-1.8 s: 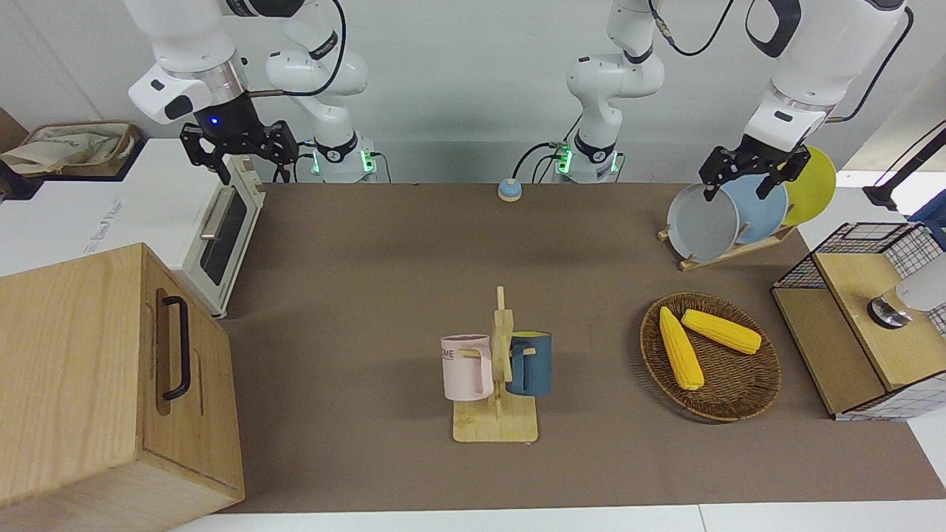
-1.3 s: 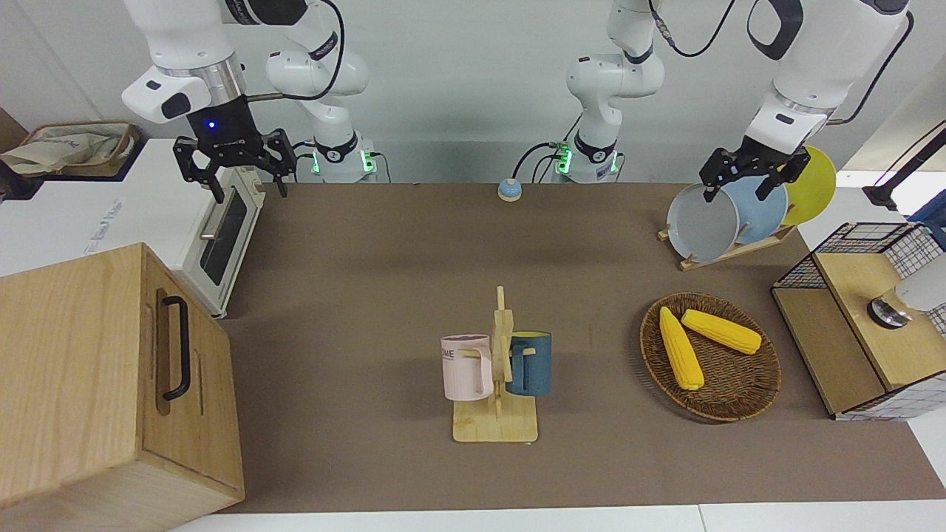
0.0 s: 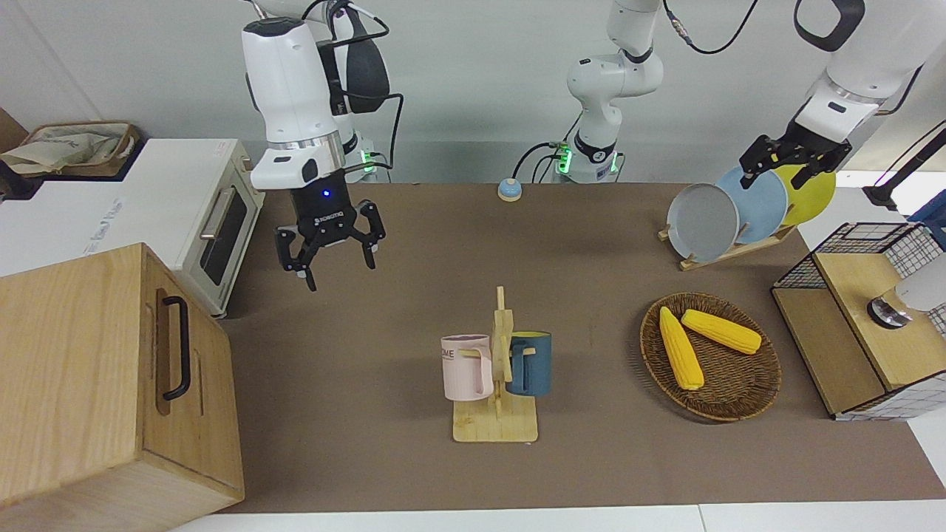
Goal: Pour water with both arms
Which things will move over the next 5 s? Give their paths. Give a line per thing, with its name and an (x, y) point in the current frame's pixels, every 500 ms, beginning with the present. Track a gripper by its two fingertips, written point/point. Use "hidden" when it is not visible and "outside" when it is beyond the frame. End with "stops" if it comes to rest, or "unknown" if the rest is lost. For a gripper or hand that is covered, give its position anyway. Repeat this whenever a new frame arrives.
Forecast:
left gripper: (313, 290)/(372, 267) (332, 294)/(387, 272) (365, 315)/(411, 291) (379, 326)/(422, 302) (398, 344)/(440, 318) (418, 360)/(458, 332) (432, 365)/(464, 339) (438, 368)/(463, 342) (445, 369)/(461, 344) stops
right gripper: (743, 188)/(797, 188) (773, 182)/(824, 183) (839, 187)/(884, 197) (863, 194)/(910, 208) (888, 220)/(927, 232) (909, 251)/(939, 258) (909, 275)/(935, 277) (907, 284)/(931, 290) (904, 291)/(926, 299) (902, 292)/(922, 301) (903, 290)/(918, 301)

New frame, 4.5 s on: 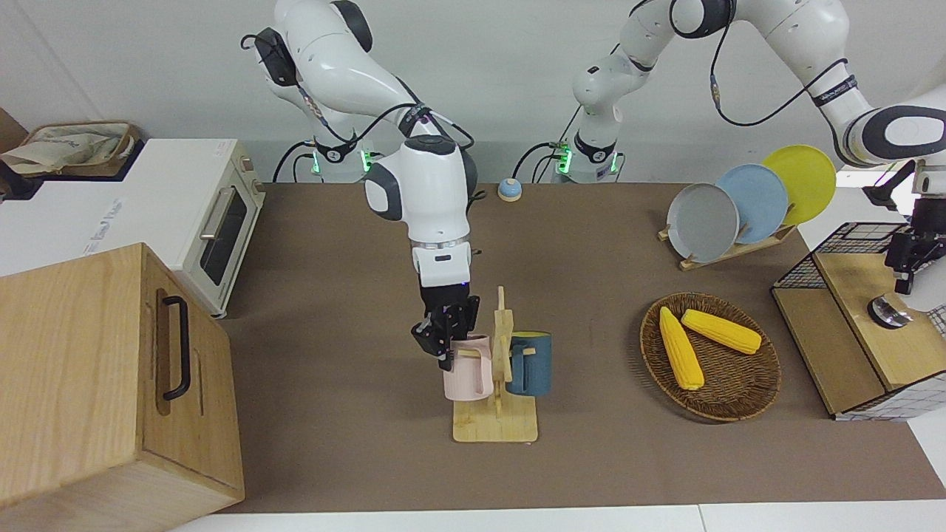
pink mug: (467, 366) (467, 364) (466, 362) (466, 360) (466, 360) (466, 359) (464, 359) (461, 358) (456, 354) (449, 349) (427, 343)
white bottle with silver cap: (918, 293) (918, 293) (919, 294) (919, 294) (919, 294) (919, 294) (919, 294) (924, 290) (928, 286) (930, 283) (929, 277)
left gripper: (446, 369)/(460, 346) (447, 368)/(458, 347) (447, 367)/(457, 349) (448, 366)/(455, 350) (448, 366)/(455, 350) (448, 366)/(455, 350) (445, 366)/(452, 350) (442, 365)/(450, 349) (439, 362)/(446, 345) (431, 357)/(439, 341) (408, 351)/(416, 336)
right gripper: (902, 293)/(922, 301) (903, 290)/(919, 301) (904, 288)/(915, 301) (905, 287)/(912, 301) (905, 287)/(912, 301) (905, 287)/(912, 301) (905, 287)/(912, 301) (909, 282)/(917, 297) (913, 277)/(921, 294) (916, 274)/(925, 290) (916, 268)/(924, 284)

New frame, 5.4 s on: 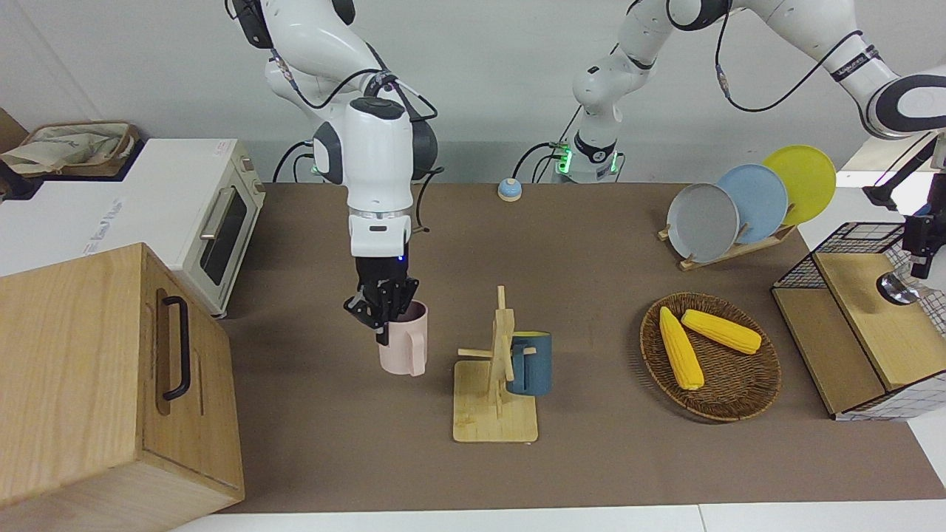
pink mug: (404, 337) (370, 312) (371, 284) (431, 255) (489, 239) (529, 239) (550, 268) (558, 280) (564, 286) (566, 291) (568, 294)
white bottle with silver cap: (927, 270) (927, 244) (922, 213) (901, 184) (858, 173) (795, 177) (751, 186) (724, 191) (710, 197) (708, 201) (706, 204)
left gripper: (384, 344)/(393, 330) (349, 320)/(360, 306) (348, 291)/(360, 278) (408, 258)/(420, 249) (470, 240)/(481, 232) (516, 241)/(525, 233) (539, 270)/(548, 262) (551, 282)/(559, 274) (558, 287)/(566, 280) (562, 291)/(570, 285) (552, 290)/(573, 287)
right gripper: (912, 262)/(921, 278) (917, 236)/(925, 253) (912, 206)/(919, 223) (881, 186)/(894, 197) (828, 184)/(849, 190) (763, 184)/(790, 188) (723, 194)/(751, 197) (695, 198)/(726, 201) (682, 202)/(715, 206) (679, 205)/(712, 209) (677, 208)/(711, 211)

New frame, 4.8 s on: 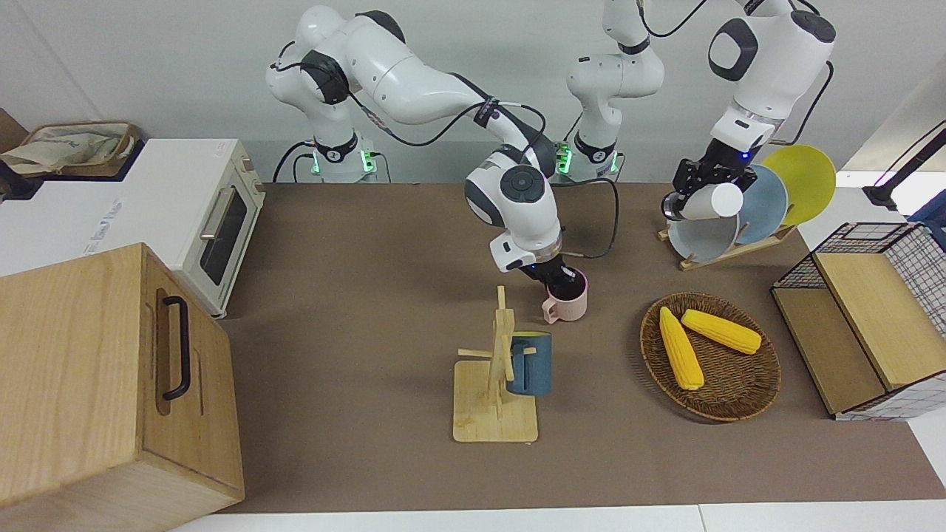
white bottle with silver cap: (708, 202) (702, 205) (696, 211) (684, 217) (665, 225) (639, 228) (609, 225) (592, 230) (585, 238) stops
left gripper: (562, 293)/(571, 287) (538, 286)/(576, 287) (534, 283)/(579, 287) (529, 269)/(577, 282) (472, 268)/(522, 275) (380, 275)/(435, 270) (273, 282)/(336, 269) (219, 247)/(281, 237) (214, 210)/(276, 204) (217, 196)/(279, 190) (217, 193)/(279, 186)
right gripper: (678, 207)/(712, 210) (674, 210)/(708, 213) (668, 215)/(703, 218) (657, 222)/(694, 225) (640, 229)/(678, 231) (615, 233)/(654, 234) (585, 231)/(627, 231) (572, 233)/(611, 233) (565, 239)/(605, 240) stops

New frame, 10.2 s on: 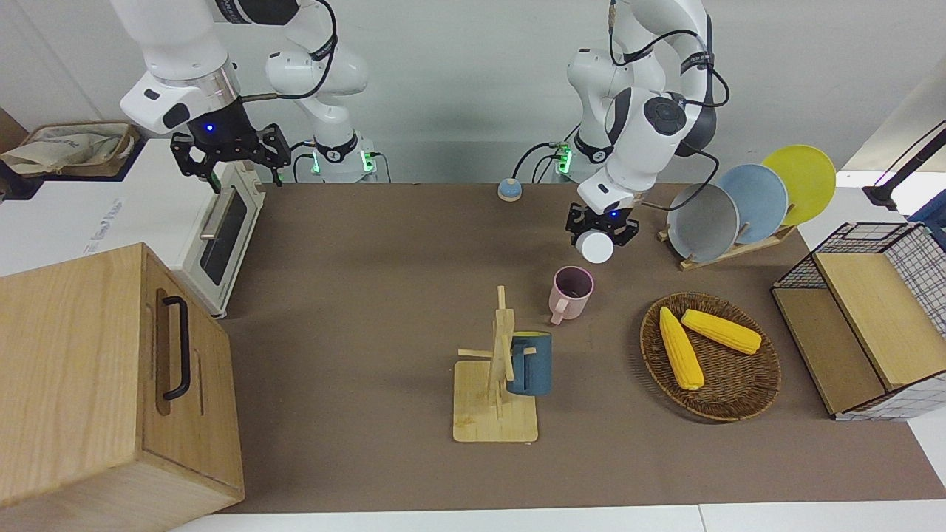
white bottle with silver cap: (594, 244) (597, 241) (615, 233) (685, 231) (762, 230) (839, 232) (918, 248) (929, 258) (936, 273) (933, 282) (931, 287)
right gripper: (573, 242)/(613, 245) (575, 242)/(616, 243) (592, 238)/(632, 238) (659, 241)/(694, 240) (733, 245)/(763, 243) (811, 249)/(835, 248) (903, 251)/(913, 262) (921, 253)/(930, 265) (930, 263)/(937, 275) (923, 272)/(931, 286) (919, 278)/(927, 293)

